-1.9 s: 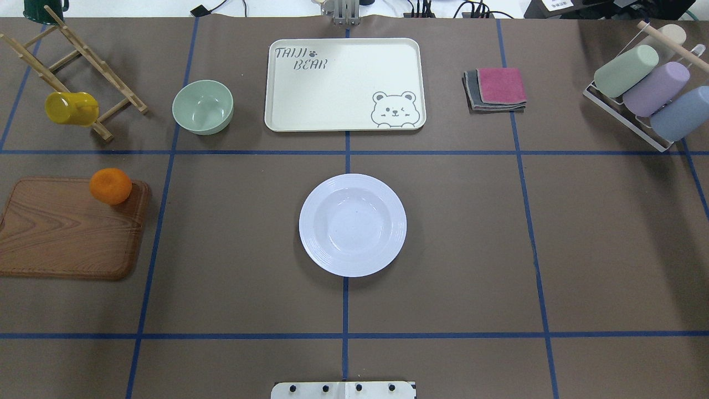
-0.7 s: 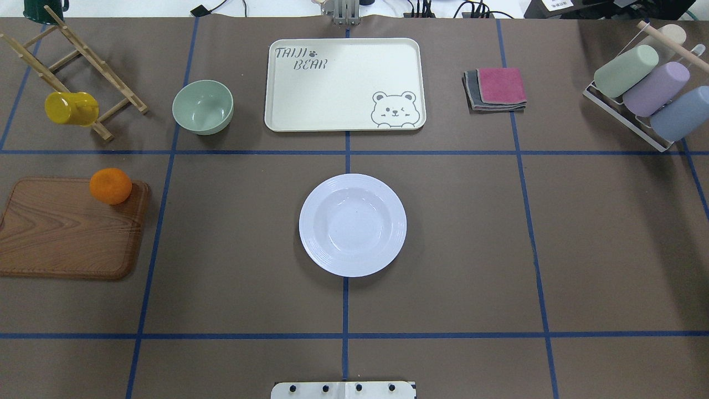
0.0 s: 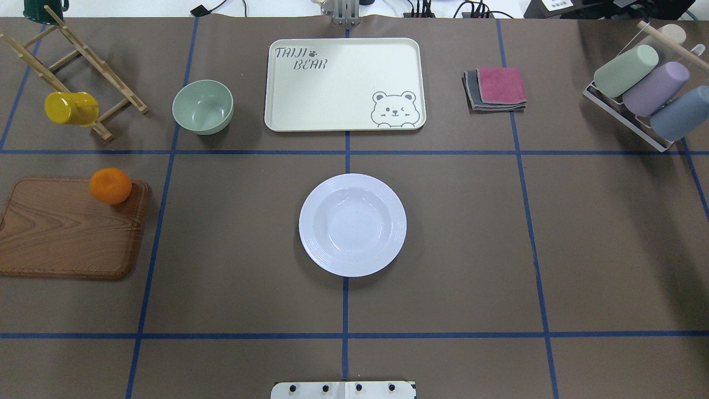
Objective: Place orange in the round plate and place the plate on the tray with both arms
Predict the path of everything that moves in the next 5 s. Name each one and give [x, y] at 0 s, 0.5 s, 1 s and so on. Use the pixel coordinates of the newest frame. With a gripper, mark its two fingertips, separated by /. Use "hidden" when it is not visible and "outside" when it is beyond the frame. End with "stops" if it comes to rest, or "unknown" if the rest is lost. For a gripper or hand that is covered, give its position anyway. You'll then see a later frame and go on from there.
orange: [111, 186] [111, 186] [111, 186] [111, 186] [111, 186] [131, 178] [207, 187] [284, 197] [346, 207] [351, 215] [352, 217]
robot's left gripper: outside/[19, 152] [64, 166]/[102, 177] [88, 173]/[126, 183] [93, 177]/[131, 188] [100, 182]/[134, 192] [117, 173]/[148, 181] [202, 162]/[236, 166] [289, 183]/[325, 184] [333, 208]/[367, 209] [337, 212]/[378, 213] [273, 171]/[315, 178]
robot's right gripper: outside outside outside outside outside outside outside [662, 136]/[708, 135] [620, 130]/[666, 132] [586, 125]/[629, 131] [527, 123]/[566, 140]

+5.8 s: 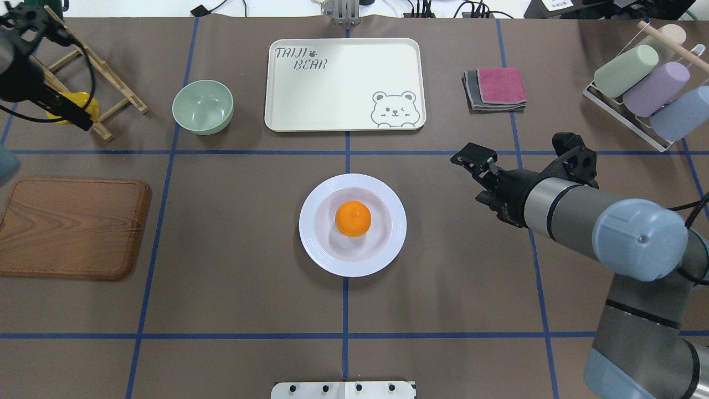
orange: [352, 218] [352, 218] [352, 218] [352, 218] [351, 216] [347, 205] [340, 186] [350, 151] [355, 108] [345, 76] [348, 71]
white round plate: [352, 225] [352, 225] [352, 225] [352, 225] [351, 222] [346, 212] [342, 199] [351, 165] [355, 122] [344, 89] [345, 84]
robot's left gripper: [51, 105]/[89, 126] outside outside outside outside outside outside stops
robot's right gripper: [453, 156]/[478, 191] [431, 185]/[451, 222] [396, 222]/[412, 256] [384, 234]/[398, 265] [376, 229]/[389, 256] [377, 232]/[380, 239] [377, 213]/[378, 217] [388, 180]/[388, 181] [385, 137]/[386, 139] [366, 97]/[366, 99] [368, 83]/[368, 84]

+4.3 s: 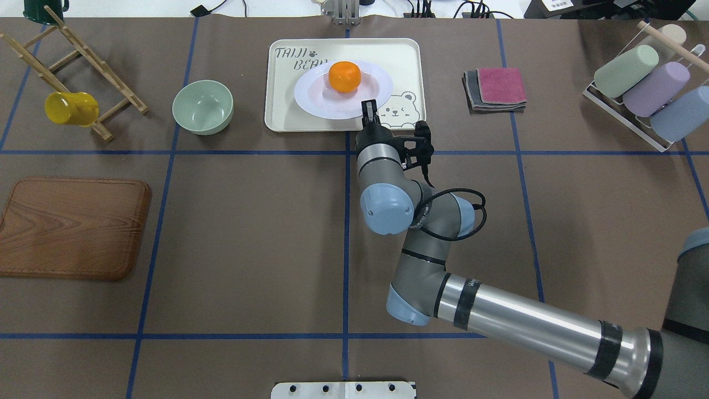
orange: [345, 76] [347, 73] [350, 67] [353, 62] [354, 62] [354, 66] stops
white round plate: [343, 90] [345, 86] [346, 81] [348, 76] stops
robot's right gripper: [370, 108]/[370, 109] [366, 85]/[366, 87] [368, 85]/[369, 91] [372, 77]/[385, 112] [427, 55]/[453, 92] [563, 70]/[605, 87] outside outside outside outside outside

